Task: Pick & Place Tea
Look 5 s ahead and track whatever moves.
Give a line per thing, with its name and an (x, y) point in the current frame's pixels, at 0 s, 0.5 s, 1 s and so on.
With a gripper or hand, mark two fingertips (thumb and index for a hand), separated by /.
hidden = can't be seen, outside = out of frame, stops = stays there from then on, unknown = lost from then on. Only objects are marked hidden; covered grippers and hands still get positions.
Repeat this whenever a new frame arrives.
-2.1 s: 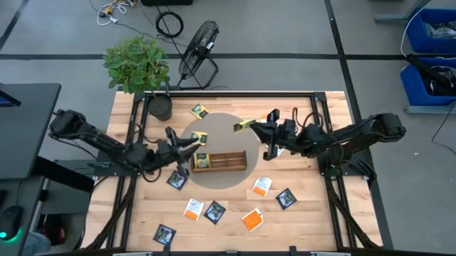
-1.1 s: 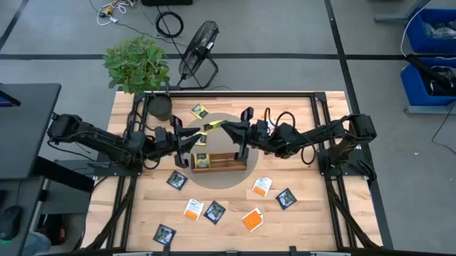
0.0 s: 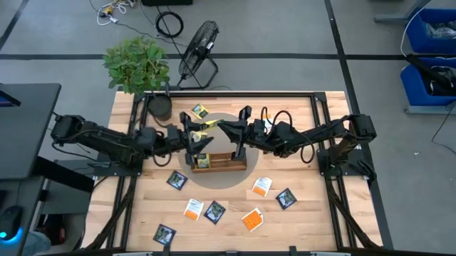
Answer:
yellow tea bag: (212, 124) (211, 123) (211, 124) (211, 125) (210, 127) (208, 131) (206, 138) (204, 144) (205, 151) (208, 151) (209, 148)
robot's left gripper: (212, 125)/(214, 138) (211, 125)/(213, 134) (212, 129)/(212, 132) (209, 131)/(210, 133) (211, 132)/(211, 132) (204, 136)/(204, 136) (197, 142)/(197, 142) (197, 149)/(197, 149) (197, 151)/(197, 151) (205, 150)/(205, 150) (206, 147)/(206, 147)
robot's right gripper: (218, 123)/(218, 123) (218, 123)/(218, 122) (218, 123)/(218, 123) (217, 123)/(218, 123) (216, 126)/(216, 123) (223, 132)/(225, 121) (234, 136)/(235, 125) (232, 139)/(232, 128) (227, 141)/(226, 131) (222, 146)/(221, 137) (220, 147)/(219, 138)

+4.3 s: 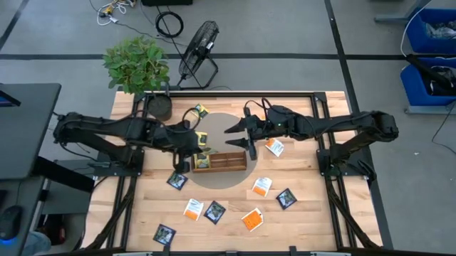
yellow tea bag: (208, 152) (208, 149) (209, 147) (209, 150) (207, 155) (203, 159) stops
robot's left gripper: (202, 151)/(202, 151) (205, 147)/(205, 147) (206, 147)/(206, 147) (204, 148)/(204, 148) (198, 156)/(198, 156) (197, 157)/(197, 157) (196, 159)/(196, 159) (196, 159)/(196, 159) (198, 157)/(198, 157) (194, 154)/(194, 155) (195, 154)/(196, 155)
robot's right gripper: (225, 143)/(224, 133) (220, 149)/(219, 140) (219, 148)/(219, 138) (219, 148)/(218, 139) (225, 155)/(224, 146) stops

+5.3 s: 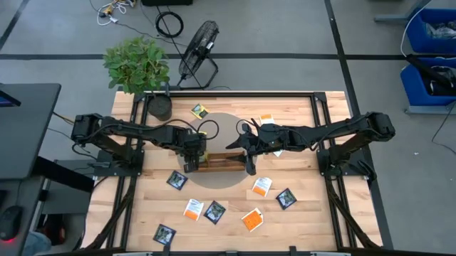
robot's left gripper: (196, 153)/(196, 156) (199, 148)/(199, 153) (207, 126)/(206, 132) (205, 117)/(203, 122) (206, 111)/(202, 119) (206, 105)/(202, 113) (205, 110)/(201, 117) (202, 110)/(199, 117) (204, 110)/(200, 117) (202, 112)/(200, 119) (200, 118)/(200, 118)
robot's right gripper: (227, 159)/(226, 149) (227, 159)/(226, 149) (228, 162)/(227, 152) (230, 171)/(229, 162) stops

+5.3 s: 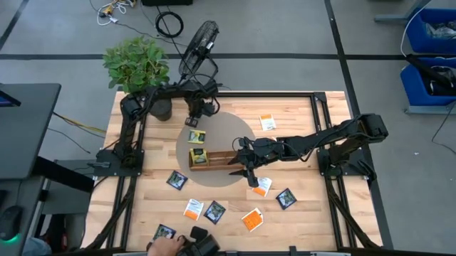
hand on the left: (180, 251)/(183, 239) (180, 241)/(185, 225) (178, 237)/(183, 223) (177, 240)/(181, 227) (174, 248)/(177, 236) (172, 255)/(175, 250) outside outside outside outside outside
robot's left gripper: (197, 115)/(197, 116) (201, 104)/(197, 113) (198, 105)/(193, 115) (197, 109)/(193, 116) (191, 111)/(191, 111) (197, 109)/(197, 110) (205, 119)/(205, 119) (206, 125)/(206, 126) (210, 135)/(210, 135) stops
robot's right gripper: (230, 175)/(228, 165) (230, 175)/(229, 166) (230, 175)/(228, 165) (230, 173)/(228, 164) (230, 173)/(228, 164) (231, 176)/(230, 167) (232, 177)/(232, 167) (225, 158)/(229, 148) (220, 150)/(223, 139) (212, 148)/(214, 137) (213, 142)/(214, 139)

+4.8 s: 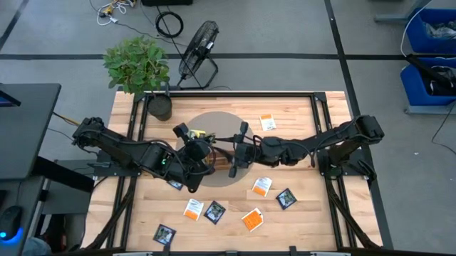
yellow tea bag: (209, 138) (209, 139) (206, 143) (202, 148) (199, 152) (203, 149) (204, 151) hidden hidden hidden hidden
robot's left gripper: (211, 136)/(212, 136) (212, 138)/(212, 139) (206, 141)/(208, 145) (191, 142)/(194, 151) (200, 146)/(203, 159) (206, 145)/(208, 158) (210, 148)/(211, 159) (211, 146)/(212, 155) (209, 147)/(210, 154) (210, 150)/(210, 155) (210, 153)/(210, 153)
robot's right gripper: (212, 146)/(214, 138) (214, 141)/(214, 140) (218, 141)/(218, 141) (221, 151)/(221, 151) (219, 151)/(219, 151) stops

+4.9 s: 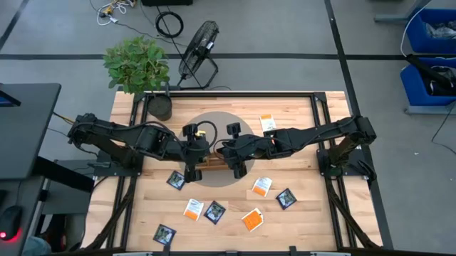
robot's left gripper: (210, 153)/(210, 153) (204, 153)/(204, 153) (204, 155)/(204, 155) (197, 156)/(197, 156) (197, 155)/(197, 155) (198, 157)/(198, 157) (195, 154)/(195, 154) (195, 154)/(195, 154) (194, 154)/(194, 154) (194, 154)/(194, 155) (193, 146)/(194, 149)
robot's right gripper: (218, 150)/(218, 150) (223, 153)/(222, 146) (233, 156)/(232, 148) (234, 160)/(234, 152) (230, 162)/(230, 155) stops

